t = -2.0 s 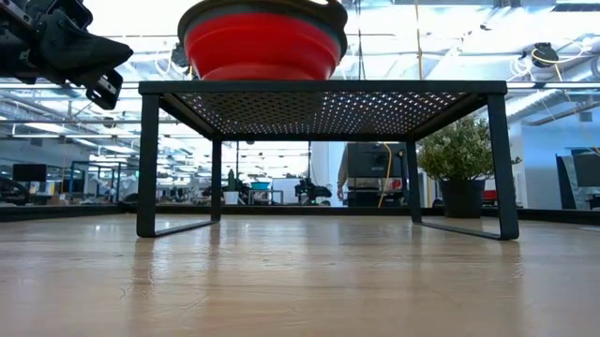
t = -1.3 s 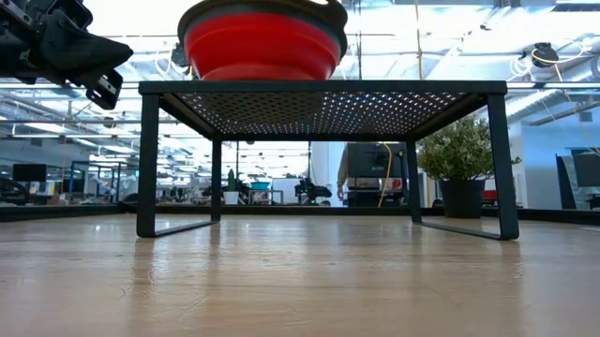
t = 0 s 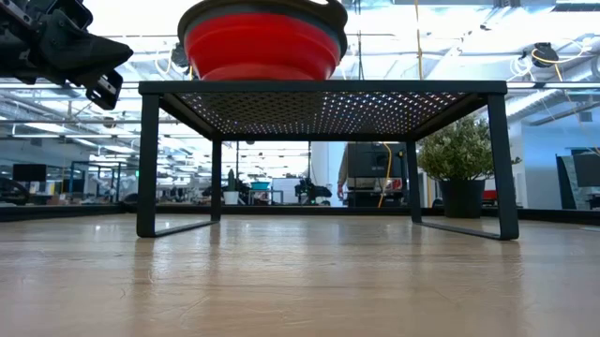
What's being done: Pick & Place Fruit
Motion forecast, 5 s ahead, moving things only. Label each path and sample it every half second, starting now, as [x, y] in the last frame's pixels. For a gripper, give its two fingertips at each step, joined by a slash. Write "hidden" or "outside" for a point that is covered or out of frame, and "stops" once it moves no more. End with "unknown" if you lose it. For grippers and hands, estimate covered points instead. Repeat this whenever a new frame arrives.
robot's left gripper: [129, 52]/[127, 49] [130, 34]/[128, 32] outside outside outside outside outside outside outside outside outside

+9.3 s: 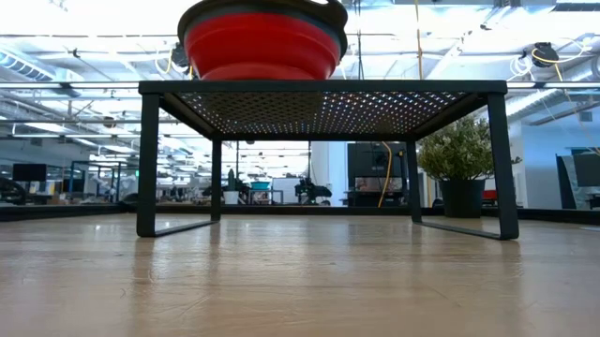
robot's left gripper: outside outside outside outside outside outside outside outside outside outside [251, 11]/[254, 1]
robot's right gripper: outside outside outside outside outside outside outside [490, 8]/[490, 8] stops

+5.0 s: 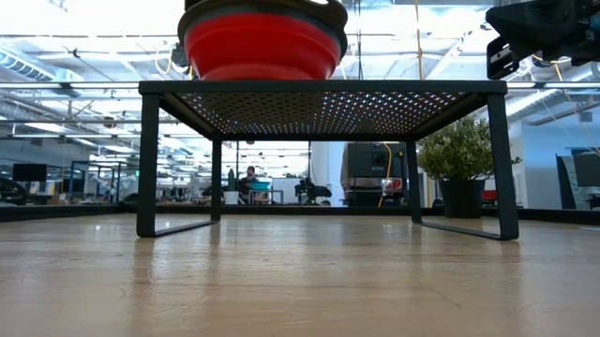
robot's left gripper: [251, 11]/[254, 1] [253, 60]/[257, 54] [255, 60]/[259, 53] [260, 55]/[266, 47] [258, 58]/[268, 43] [242, 24]/[250, 10] [238, 7]/[238, 5] [240, 9]/[240, 8] [204, 18]/[204, 18] [151, 19]/[151, 19] [118, 23]/[117, 23]
robot's right gripper: [489, 9]/[489, 9] [489, 8]/[489, 9] [489, 8]/[489, 8] [489, 8]/[489, 8] [489, 8]/[489, 8] [488, 7]/[488, 7] [488, 9]/[488, 9] [488, 14]/[488, 14] [487, 16]/[487, 16] [475, 24]/[475, 24] [468, 19]/[468, 19]

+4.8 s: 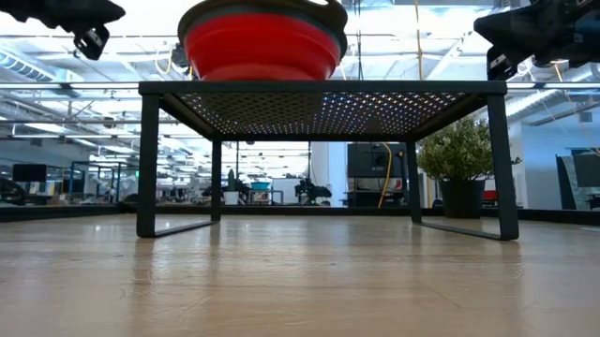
robot's left gripper: [125, 16]/[124, 16] [112, 45]/[111, 44] [114, 58]/[114, 58] [114, 59]/[114, 58] [115, 59]/[114, 57] [115, 59]/[114, 57] [115, 59]/[114, 58] [116, 54]/[115, 53] stops
robot's right gripper: [475, 18]/[475, 18] outside outside outside outside outside outside outside outside outside outside

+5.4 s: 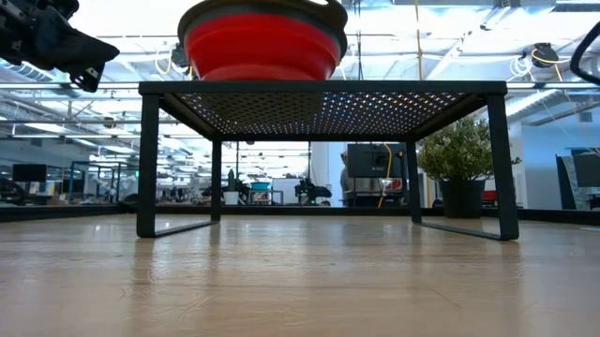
robot's right gripper: outside outside outside outside outside outside outside [516, 107]/[520, 113] outside/[477, 7] outside outside

